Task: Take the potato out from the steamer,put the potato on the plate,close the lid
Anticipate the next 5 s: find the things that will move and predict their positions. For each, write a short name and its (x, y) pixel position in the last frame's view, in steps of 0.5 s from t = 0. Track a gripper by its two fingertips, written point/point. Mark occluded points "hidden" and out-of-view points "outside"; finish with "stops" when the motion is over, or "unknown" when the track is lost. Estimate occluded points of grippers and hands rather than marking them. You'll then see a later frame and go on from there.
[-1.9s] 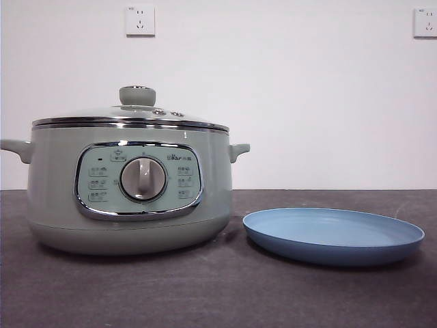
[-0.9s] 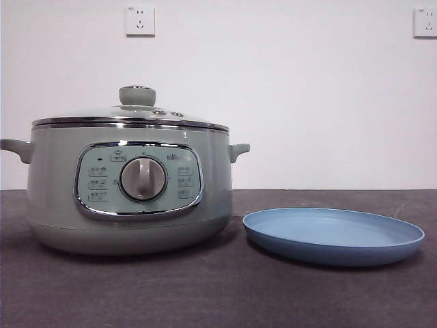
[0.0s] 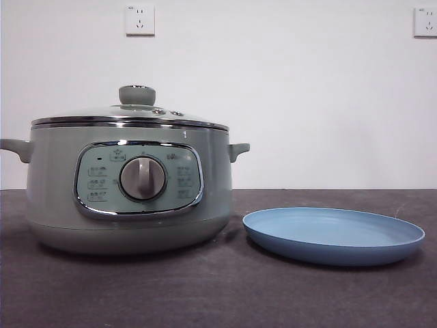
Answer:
left gripper: outside outside (98, 17)/(133, 0) (119, 93)/(167, 74) (122, 100)/(158, 94) (122, 98)/(154, 95) outside outside outside outside outside
right gripper: outside outside outside outside outside outside outside outside outside (119, 53)/(182, 83) (109, 135)/(170, 150)

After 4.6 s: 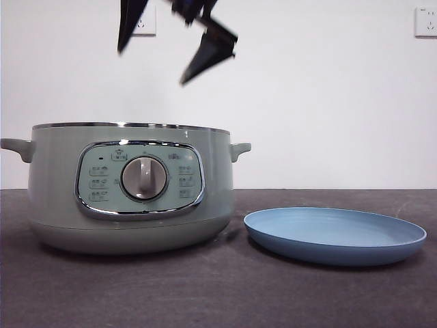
glass lid with knob: hidden hidden hidden hidden hidden hidden hidden (130, 3) (135, 48) (142, 107) (132, 114)
brown potato: hidden hidden (208, 11) hidden (338, 112) (330, 180) (324, 220) stops
left gripper: outside outside outside outside outside outside outside outside (134, 29)/(163, 27) (136, 86)/(164, 85) (126, 96)/(156, 95)
right gripper: (119, 53)/(182, 83) (105, 158)/(167, 170) (173, 38)/(216, 47) outside (315, 105)/(358, 94) (308, 173)/(348, 164) (295, 196)/(349, 194) (339, 79)/(378, 90) outside outside outside

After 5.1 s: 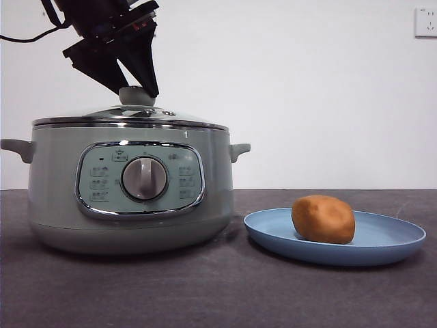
left gripper: (125, 96)/(155, 96) (105, 105)/(152, 95) outside outside outside outside outside outside outside outside outside

